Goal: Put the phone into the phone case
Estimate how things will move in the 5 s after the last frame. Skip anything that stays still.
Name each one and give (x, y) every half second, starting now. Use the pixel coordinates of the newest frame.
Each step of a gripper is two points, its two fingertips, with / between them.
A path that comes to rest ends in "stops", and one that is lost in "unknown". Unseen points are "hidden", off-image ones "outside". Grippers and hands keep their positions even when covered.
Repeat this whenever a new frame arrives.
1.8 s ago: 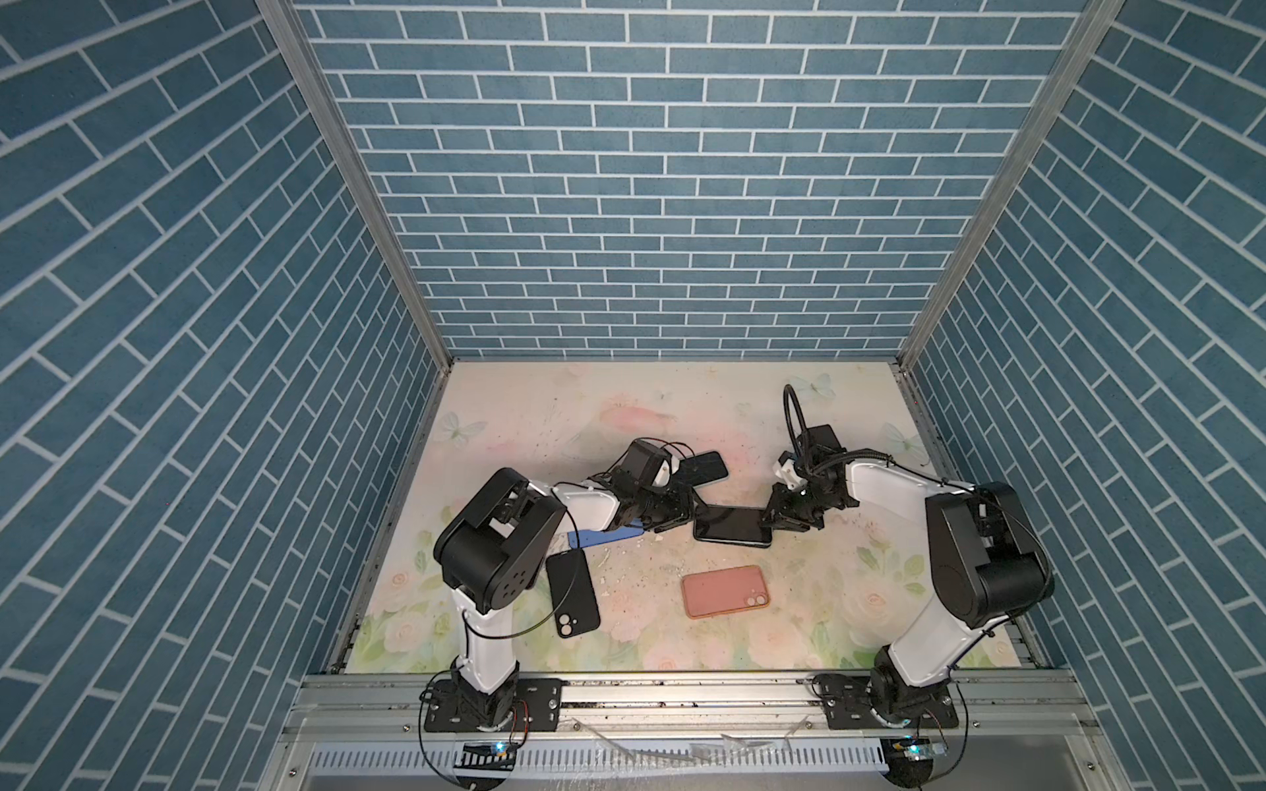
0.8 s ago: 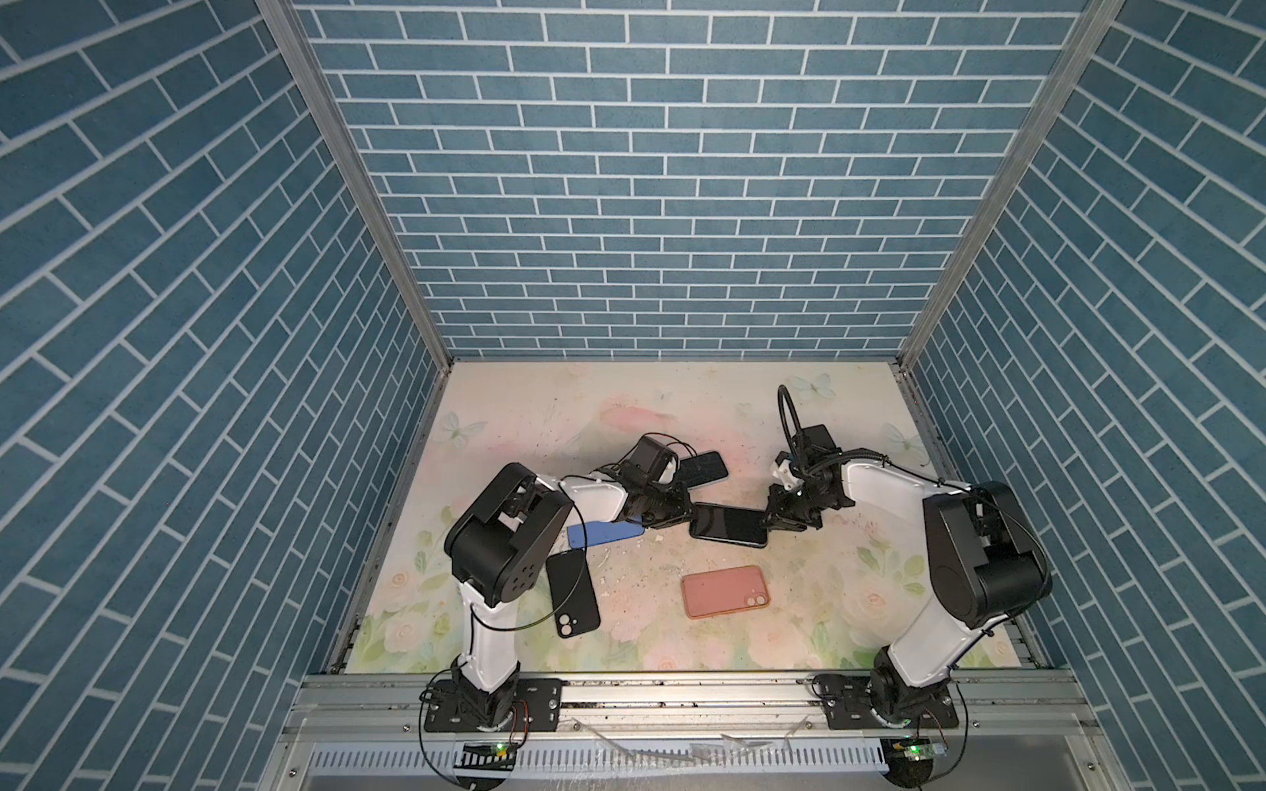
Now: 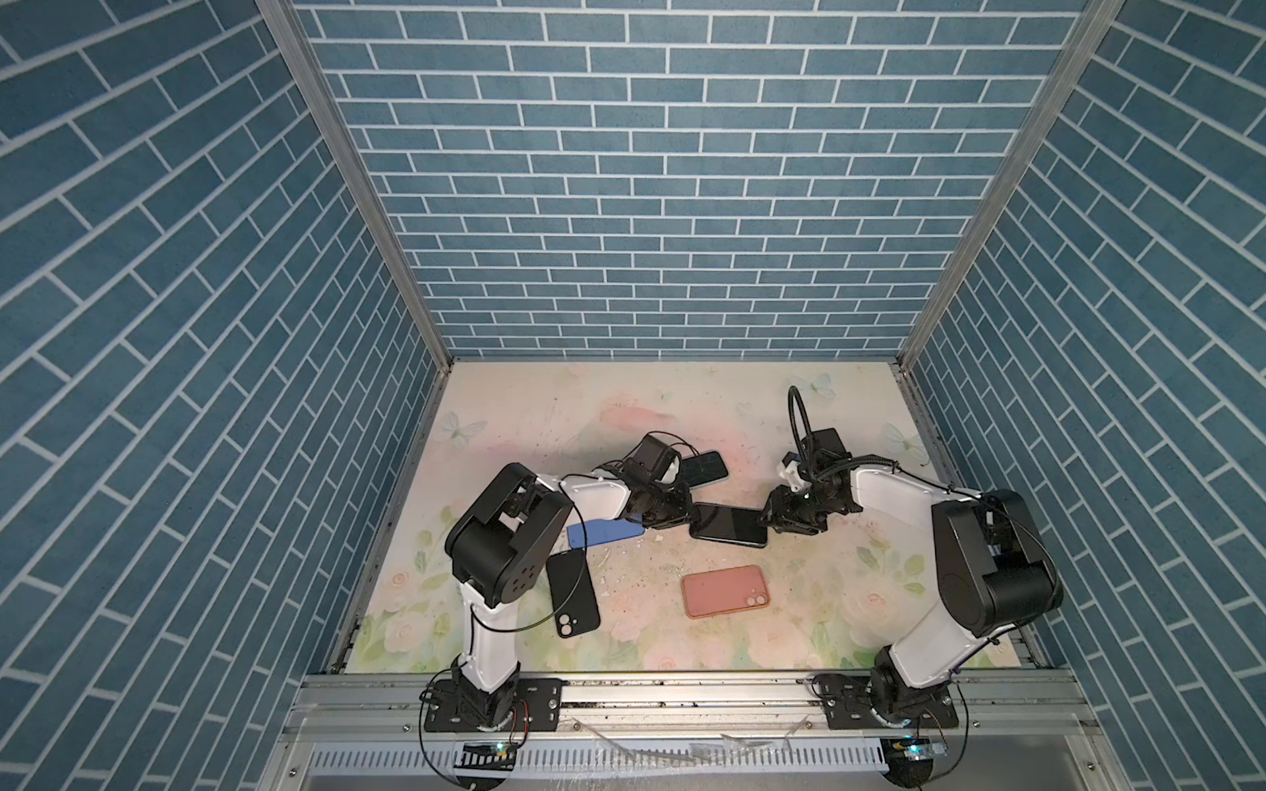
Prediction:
black phone: (728, 524) (730, 524) (727, 523) (728, 520) (732, 514) (732, 516) (734, 506) (734, 502) (738, 480) (737, 465) (740, 461)
robot's left gripper: (690, 519)/(699, 516) (693, 515)/(704, 512) (687, 517)/(699, 513) (694, 519)/(704, 516) (695, 520)/(705, 517) (695, 520)/(705, 517) (695, 520)/(704, 517) (686, 513)/(706, 506) (683, 470)/(710, 461) (716, 466)/(723, 462) (722, 454)/(723, 453)
robot's right gripper: (759, 523)/(778, 528) (750, 524)/(766, 531) (749, 520)/(760, 528) (747, 506)/(755, 512) (751, 507)/(755, 509) (752, 509)/(759, 514) (752, 492)/(756, 495) (754, 483)/(756, 484) (766, 461)/(767, 462) (766, 445)/(767, 446) (765, 436)/(765, 438)

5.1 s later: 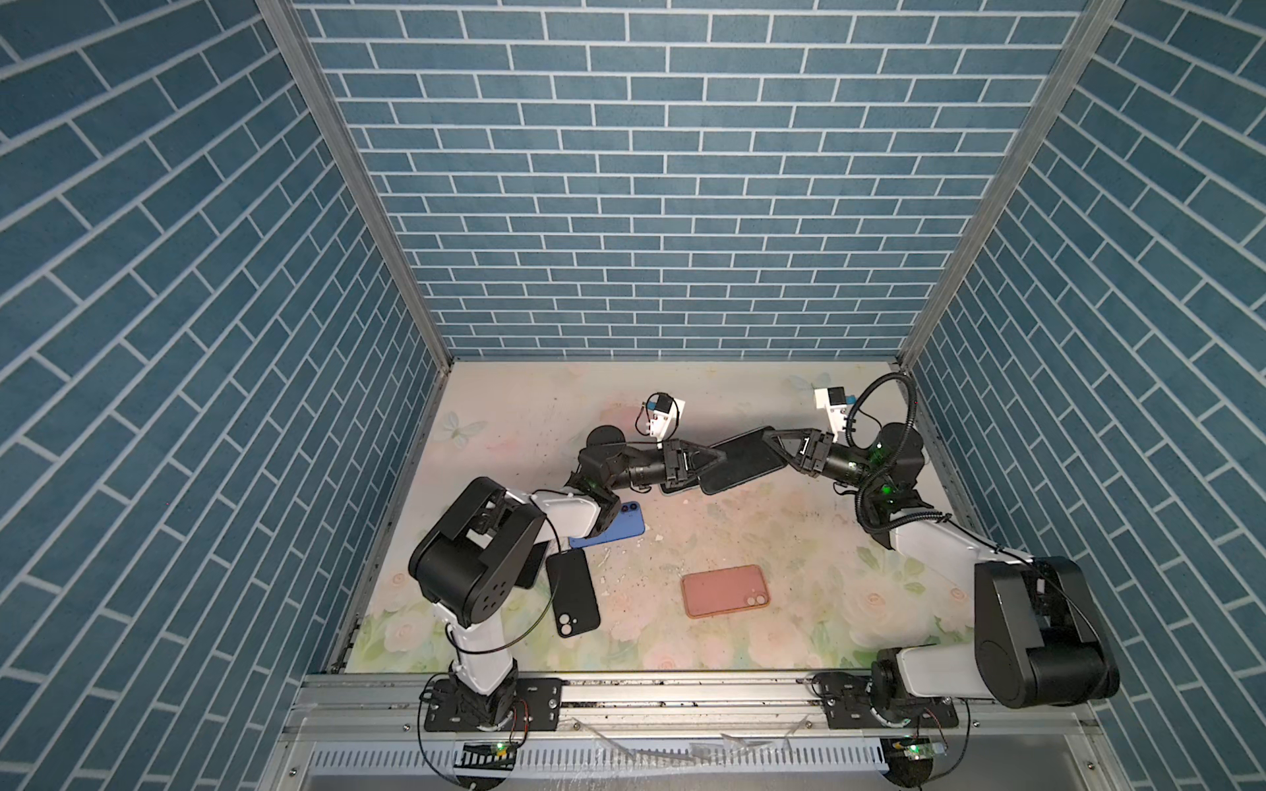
black phone: (742, 461) (744, 465) (744, 467) (740, 471) (741, 471) (744, 475) (743, 485) (743, 483) (736, 484) (719, 503) (710, 516)
robot's left gripper: (724, 457)/(725, 456) (726, 460)/(727, 459) (726, 462)/(727, 461) (724, 466)/(725, 466) (727, 464)/(729, 464) (727, 469)/(729, 468) (727, 477)/(728, 476) (728, 477)/(730, 477) (725, 469)/(727, 471) (709, 490)/(712, 493) (707, 497)/(708, 500)
robot's right gripper: (764, 434)/(764, 437) (761, 413)/(760, 415) (756, 422)/(755, 425) (756, 430)/(755, 433) (758, 430)/(757, 431) (758, 436)/(758, 437) (754, 452)/(756, 452) (756, 453)/(761, 452) (766, 437)/(776, 432) (755, 477)/(763, 467) (736, 498)/(739, 490)

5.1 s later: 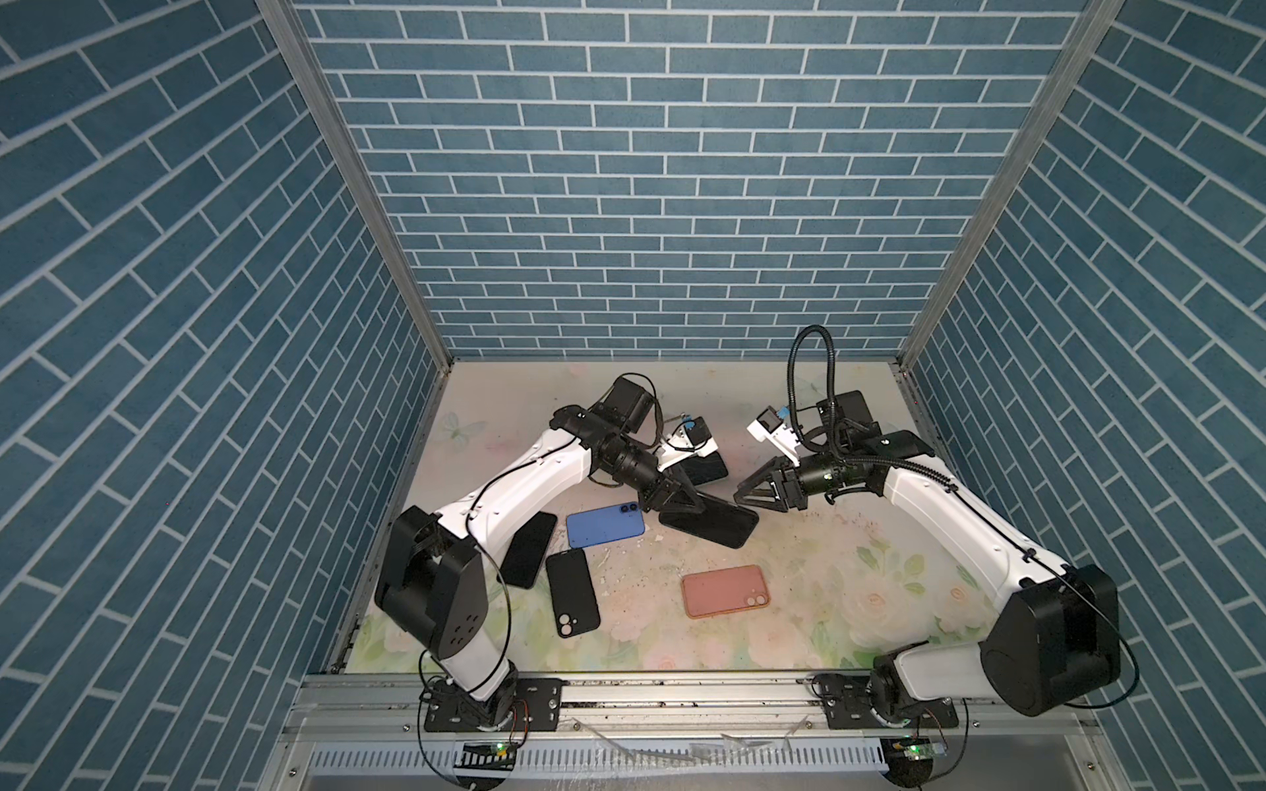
black phone: (708, 518) (706, 518) (705, 516) (703, 515) (707, 510) (736, 493) (759, 487) stops
robot's left gripper: (702, 504)/(703, 508) (699, 504)/(699, 510) (701, 505)/(701, 510) (698, 501)/(699, 507) (696, 459)/(704, 482) (643, 402)/(679, 439) (636, 416)/(673, 448) (636, 416)/(674, 448) (632, 417)/(670, 447) (600, 441)/(646, 458) (558, 511)/(606, 502)
robot's right gripper: (736, 498)/(740, 491) (732, 508)/(735, 500) (720, 520)/(722, 513) (717, 515)/(717, 511) (714, 508)/(715, 506) (748, 489)/(751, 489) (772, 484)/(774, 486) (762, 479)/(764, 481) (768, 485)/(773, 487) (778, 484)/(794, 490) (703, 473)/(722, 472)

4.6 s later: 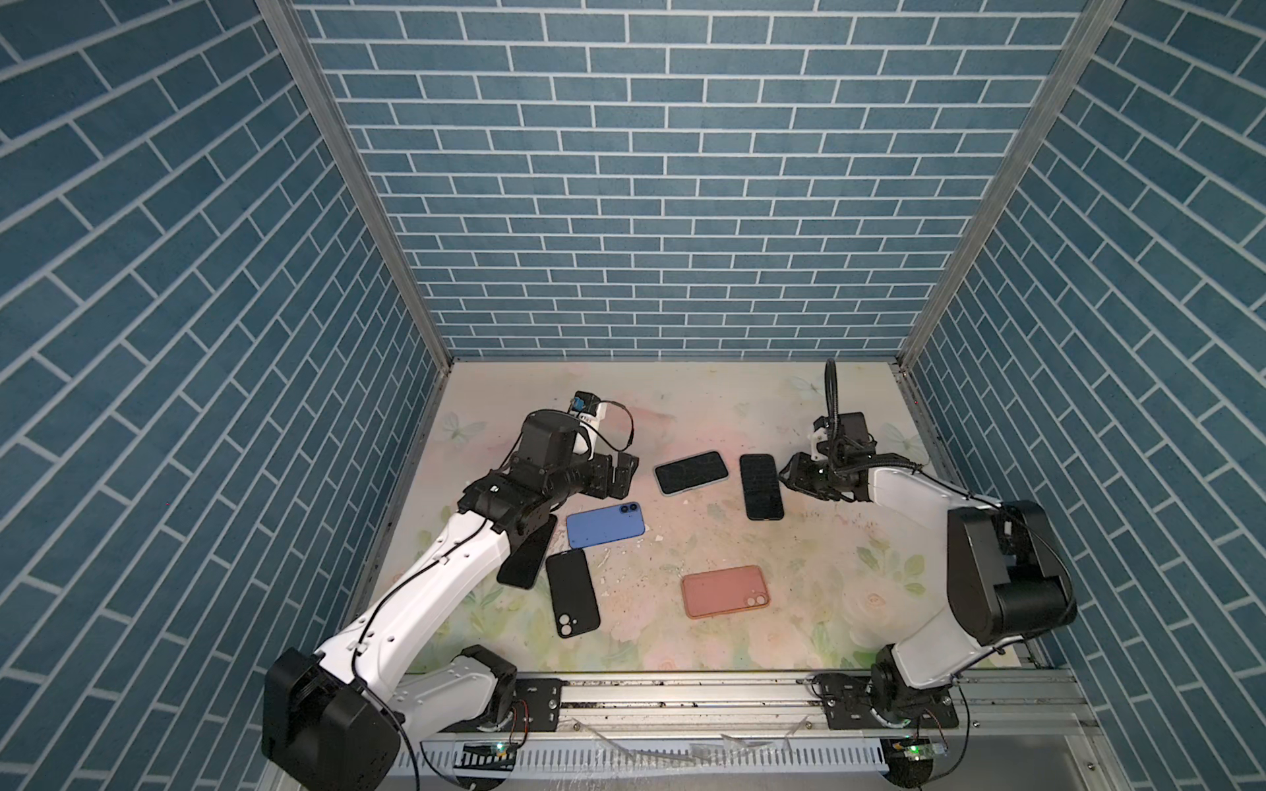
blue phone: (605, 524) (605, 524) (605, 524) (605, 524) (619, 523) (626, 522) stops
robot's left gripper: (588, 450)/(636, 461) (549, 524)/(597, 509) (557, 539)/(601, 519) (564, 533)/(606, 513) (576, 531)/(616, 511) (595, 509)/(640, 509) (608, 489)/(636, 526) (601, 501)/(620, 542) (601, 504)/(616, 546) (610, 512)/(621, 554) (615, 511)/(624, 540)
robot's right gripper: (779, 476)/(795, 482) (690, 480)/(710, 478) (670, 502)/(691, 498) (660, 511)/(680, 508) (659, 516)/(678, 513) (702, 489)/(721, 491) (727, 475)/(746, 477) (724, 486)/(741, 489) stops

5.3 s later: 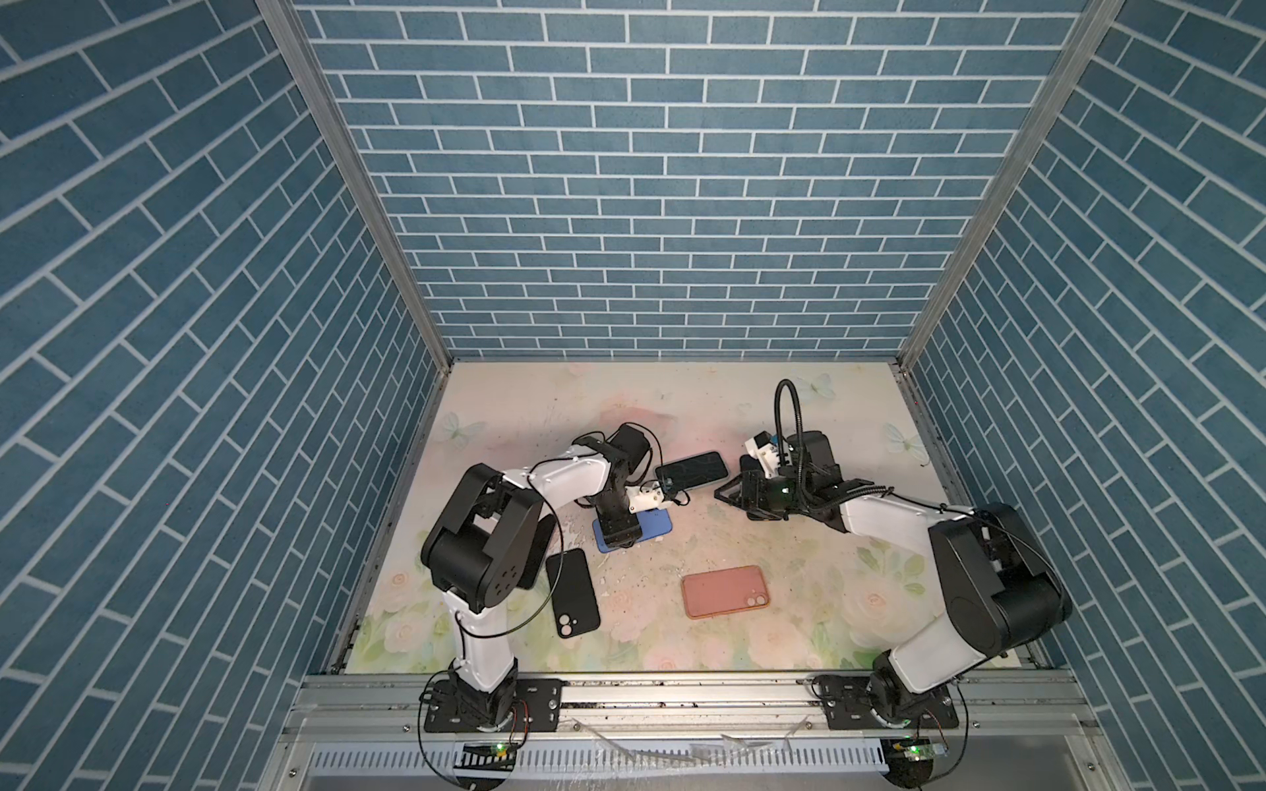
blue phone: (633, 526) (648, 526) (652, 526) (659, 511) (674, 484) (702, 470) (697, 483) (684, 490) (683, 480) (677, 469) (669, 447)
robot's left gripper: (619, 514)/(629, 545) (635, 514)/(643, 546) (639, 513)/(648, 545) (640, 506)/(649, 538) (633, 471)/(651, 518) (583, 414)/(625, 430) (627, 474)/(648, 456) (649, 487)/(667, 464) (665, 478)/(675, 463) (669, 468)/(671, 463) (654, 442)/(656, 438)
robot's right gripper: (715, 494)/(728, 499) (686, 513)/(696, 520) (677, 510)/(681, 514) (676, 514)/(677, 515) (692, 496)/(693, 496) (729, 475)/(732, 473) (721, 494)/(722, 490) (702, 496)/(703, 493) (694, 492)/(695, 488) (693, 490)/(694, 486) (702, 518)/(709, 497)

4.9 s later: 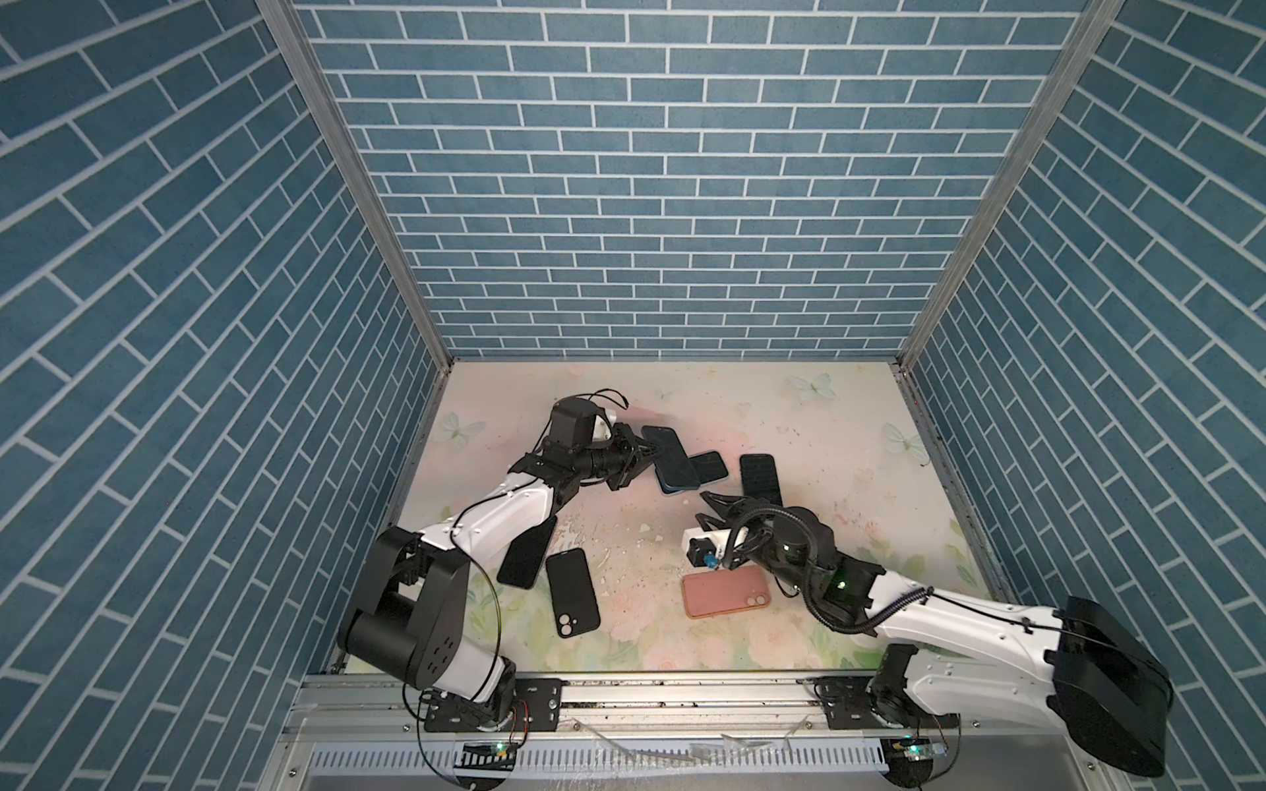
blue phone: (671, 459) (661, 399) (665, 380) (676, 372) (678, 367) (678, 366) (708, 373) (763, 406) (785, 448) (791, 455) (791, 463)
robot's left gripper: (660, 451)/(662, 448) (649, 396)/(651, 394) (652, 376)/(654, 374) (664, 370)/(665, 368) (669, 365)/(669, 363) (669, 365)/(669, 363) (669, 397)/(681, 387) (661, 534)/(686, 533) (676, 606)/(699, 608) (683, 606)/(686, 606) (657, 568)/(659, 568)
robot's right gripper: (698, 514)/(702, 494) (721, 470)/(736, 459) (717, 414)/(717, 422) (714, 389)/(709, 396) (708, 375)/(705, 378) (703, 370)/(702, 371) (730, 371)/(730, 372) (795, 410)/(797, 410) (805, 450)/(808, 450) (812, 456)/(814, 456) (804, 466)/(806, 466)

